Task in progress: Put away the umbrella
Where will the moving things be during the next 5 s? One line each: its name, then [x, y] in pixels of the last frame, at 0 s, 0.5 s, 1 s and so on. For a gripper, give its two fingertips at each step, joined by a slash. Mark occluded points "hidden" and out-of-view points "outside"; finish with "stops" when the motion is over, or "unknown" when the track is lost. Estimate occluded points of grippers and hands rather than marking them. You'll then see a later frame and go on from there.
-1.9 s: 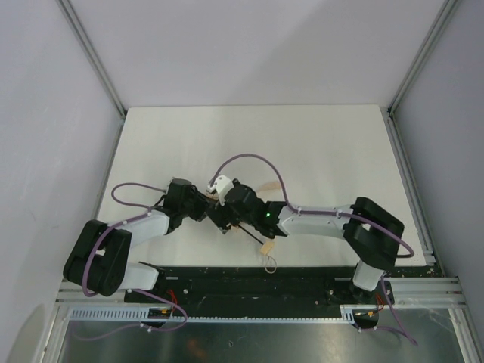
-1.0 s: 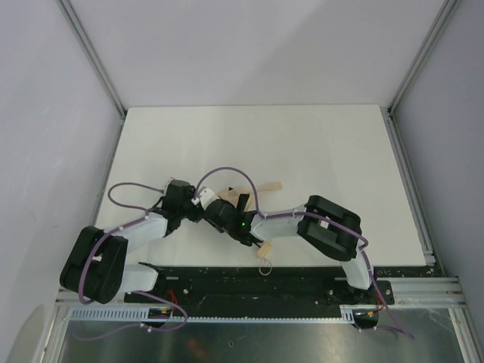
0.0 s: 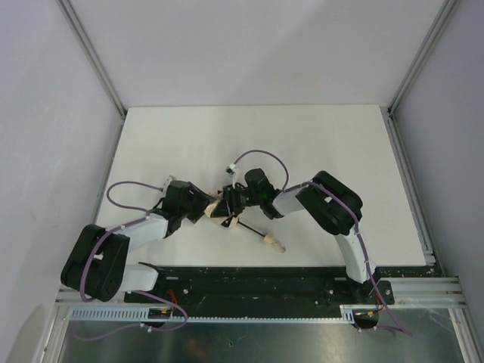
robot's right gripper: [212, 216]/[217, 214] [214, 216]/[220, 215] [218, 217]/[231, 204] [211, 227]/[223, 212] [217, 217]/[220, 214] [212, 212]/[216, 209] [212, 212]/[215, 210] [215, 212]/[218, 210] [217, 215]/[233, 201] [214, 219]/[228, 202] [221, 210]/[222, 208]

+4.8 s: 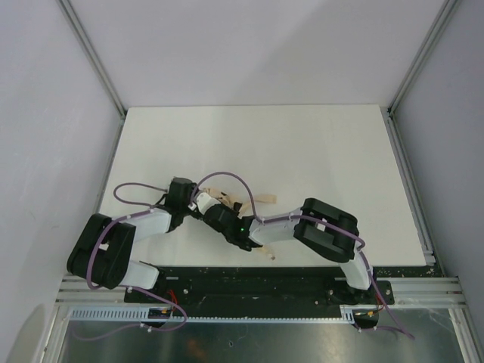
robot's left gripper: [214, 209]/[218, 202] [211, 210]/[220, 197] [213, 211]/[220, 200] [217, 213]/[223, 204] [219, 212]/[225, 204] [219, 211]/[224, 203] [212, 215]/[224, 199] [215, 215]/[224, 204] [225, 208]/[225, 207] stops
robot's right gripper: [221, 210]/[223, 208] [217, 208]/[220, 205] [218, 210]/[220, 208] [220, 218]/[233, 207] [210, 220]/[225, 202] [223, 208]/[224, 207] [223, 208]/[224, 207] [224, 210]/[225, 210] [225, 212]/[234, 208] [222, 221]/[238, 207] [235, 210]/[236, 209]

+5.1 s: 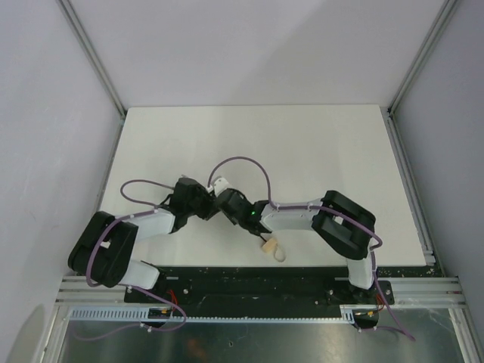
robot's left gripper: [220, 209]/[225, 201] [214, 212]/[227, 194] [217, 209]/[221, 203] [221, 210]/[224, 205] [221, 211]/[224, 206] [211, 214]/[224, 196] [210, 212]/[223, 194] [221, 206]/[223, 202] [222, 210]/[225, 205] [215, 215]/[225, 202] [215, 218]/[229, 200]
robot's right gripper: [233, 210]/[235, 208] [226, 210]/[229, 207] [227, 212]/[229, 209] [223, 222]/[236, 211] [226, 217]/[234, 209] [228, 213]/[233, 208] [226, 217]/[231, 212] [230, 217]/[235, 212] [229, 232]/[242, 215] [232, 218]/[235, 214] [227, 219]/[231, 217]

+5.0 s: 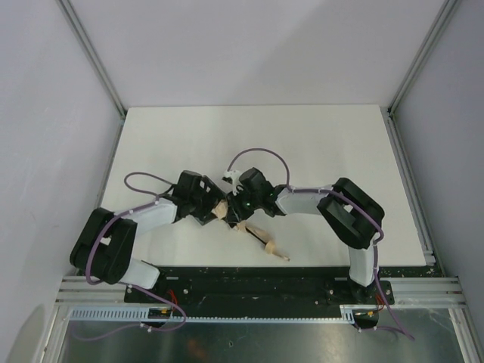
beige folding umbrella: [240, 222] [239, 224] [236, 223] [229, 203] [220, 161] [216, 129] [217, 127] [216, 127] [221, 142] [231, 173] [233, 192]
robot's left gripper: [216, 218]/[229, 200] [224, 213]/[227, 208] [224, 214]/[227, 209] [219, 193]/[221, 188] [207, 147]/[208, 144] [203, 112]/[201, 111] [202, 110]/[199, 109] [200, 111]/[196, 110] [217, 131]/[213, 129] [226, 170]/[226, 165] [222, 182]/[224, 177]
robot's right gripper: [227, 220]/[231, 217] [228, 221]/[232, 219] [223, 222]/[238, 214] [233, 190]/[250, 185] [288, 151]/[303, 161] [260, 166]/[261, 185] [230, 166]/[223, 186] [222, 163]/[219, 167] [226, 140]/[226, 140] [237, 143]/[237, 143] [230, 169]/[230, 169]

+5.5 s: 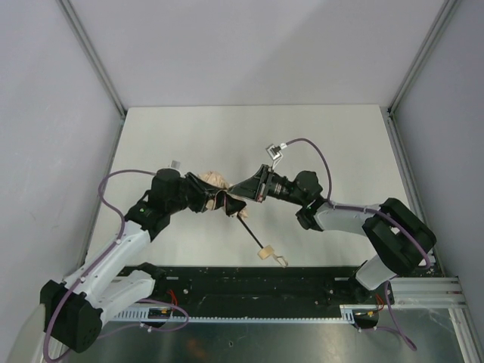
beige folding umbrella: [230, 204] [227, 218] [223, 235] [222, 239] [224, 237] [220, 221] [214, 200] [206, 172] [221, 190] [236, 205] [240, 210]
robot's left gripper: [221, 196]/[223, 191] [219, 204]/[223, 199] [214, 226]/[218, 221] [212, 229]/[217, 225] [215, 226]/[220, 222] [216, 225]/[221, 220] [211, 222]/[216, 218] [200, 162]/[205, 160] [233, 169]/[239, 173] [236, 205]/[240, 208] [247, 208]/[249, 212]
robot's right gripper: [228, 189]/[228, 189] [222, 204]/[222, 204] [216, 229]/[216, 229] [210, 238]/[210, 238] [212, 234]/[212, 234] [208, 249]/[209, 246] [207, 262]/[212, 248] [248, 188]/[259, 174] [257, 195]/[270, 185] [255, 202]/[265, 192] [240, 222]/[244, 214]

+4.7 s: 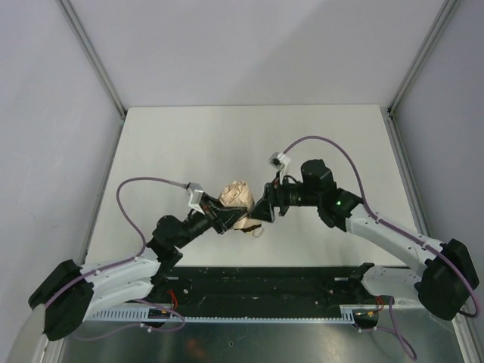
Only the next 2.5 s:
beige folding umbrella: [240, 206] [240, 212] [244, 201] [266, 177] [290, 152] [315, 126]
robot's left gripper: [243, 202]/[246, 206] [244, 208]/[245, 211] [223, 189]/[224, 202] [221, 185]/[223, 200] [225, 191]/[227, 203] [224, 188]/[227, 201]
robot's right gripper: [248, 214]/[256, 203] [239, 221]/[240, 218] [244, 210]/[245, 207] [291, 157]/[294, 161] [313, 117]/[322, 130] [336, 133]/[354, 147]

